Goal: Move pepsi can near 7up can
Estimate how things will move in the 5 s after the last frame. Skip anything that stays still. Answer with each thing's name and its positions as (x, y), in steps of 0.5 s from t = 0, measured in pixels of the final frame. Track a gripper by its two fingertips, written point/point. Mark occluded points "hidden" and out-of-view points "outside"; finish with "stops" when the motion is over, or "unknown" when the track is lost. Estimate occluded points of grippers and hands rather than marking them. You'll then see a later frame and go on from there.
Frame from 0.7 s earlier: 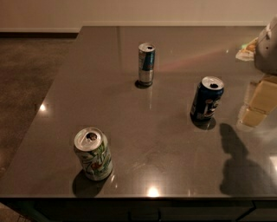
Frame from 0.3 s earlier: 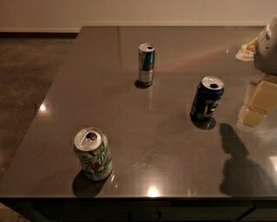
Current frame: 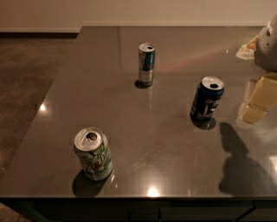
blue Pepsi can: (207, 99) (207, 99) (207, 99) (207, 99) (207, 99) (207, 99) (206, 98) (193, 101) (181, 103) (165, 109) (147, 121)
robot gripper: (242, 125)/(237, 55) (227, 113)/(231, 54) (214, 108)/(224, 56) (208, 112)/(218, 62) (203, 108)/(210, 71) (200, 103)/(205, 78) (200, 101)/(204, 78) (188, 105)/(190, 79) (177, 109)/(176, 80) (162, 116)/(158, 85) (145, 129)/(137, 97)

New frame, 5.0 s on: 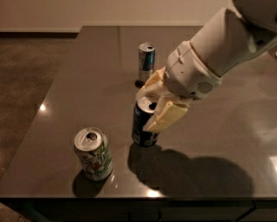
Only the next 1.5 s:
blue Pepsi can: (147, 121) (140, 127) (136, 131) (132, 134)
robot gripper: (145, 129)/(137, 97) (139, 137)/(129, 104) (134, 142)/(124, 108) (131, 145)/(120, 111)

